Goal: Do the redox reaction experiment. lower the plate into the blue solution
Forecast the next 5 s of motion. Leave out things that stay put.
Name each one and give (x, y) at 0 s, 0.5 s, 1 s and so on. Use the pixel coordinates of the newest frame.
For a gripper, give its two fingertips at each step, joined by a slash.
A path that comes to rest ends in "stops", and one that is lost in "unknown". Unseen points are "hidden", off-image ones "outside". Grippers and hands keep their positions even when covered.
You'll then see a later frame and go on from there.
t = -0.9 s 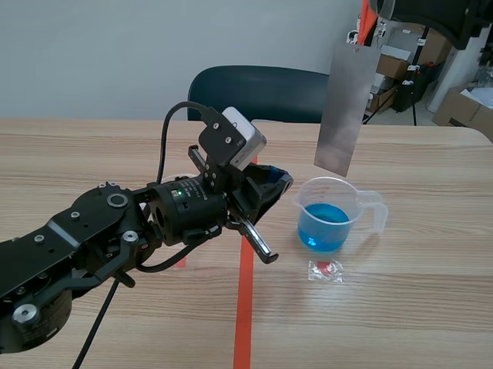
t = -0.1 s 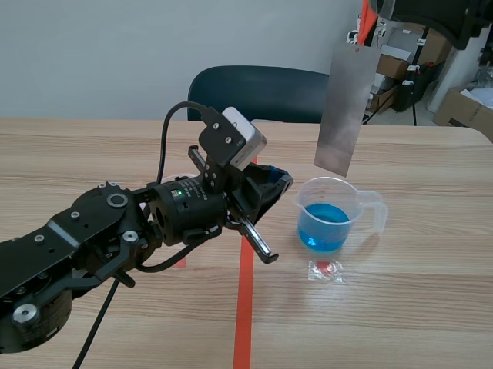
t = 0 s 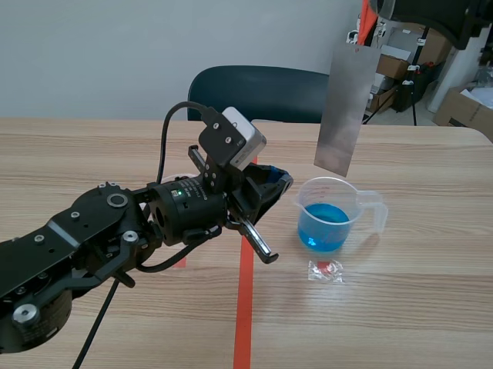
metal plate with orange clip: (346, 101) (346, 101) (346, 102) (347, 104) (348, 108) (357, 110) (349, 126) (348, 133) (348, 139) (347, 146) (347, 158)
robot's left gripper: (288, 181)/(288, 181) (288, 182)/(288, 182) (290, 180)/(290, 180) (260, 209)/(277, 230) (209, 197)/(247, 241) (146, 246)/(184, 303) (93, 279)/(130, 347) (51, 299)/(90, 367) (61, 263)/(101, 328) (66, 269)/(104, 334) (69, 271)/(103, 345)
robot's right gripper: outside outside outside outside (384, 4)/(385, 4) (392, 11)/(393, 10) (382, 37)/(383, 37) (383, 48)/(384, 48) (372, 56)/(373, 55) (373, 67)/(374, 67) (364, 84)/(365, 83)

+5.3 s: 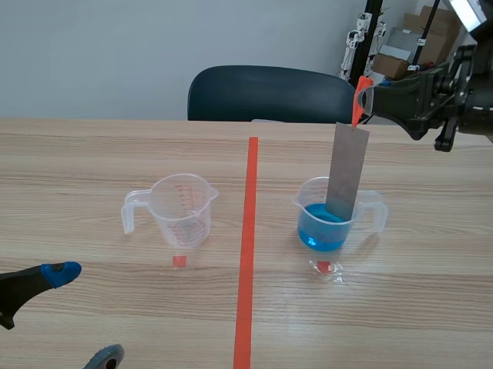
metal plate with orange clip: (347, 165) (339, 175) (330, 186) stops
robot's right gripper: (369, 94)/(370, 94) (357, 108)/(357, 108) (345, 122)/(346, 122) (344, 128)/(345, 128) stops

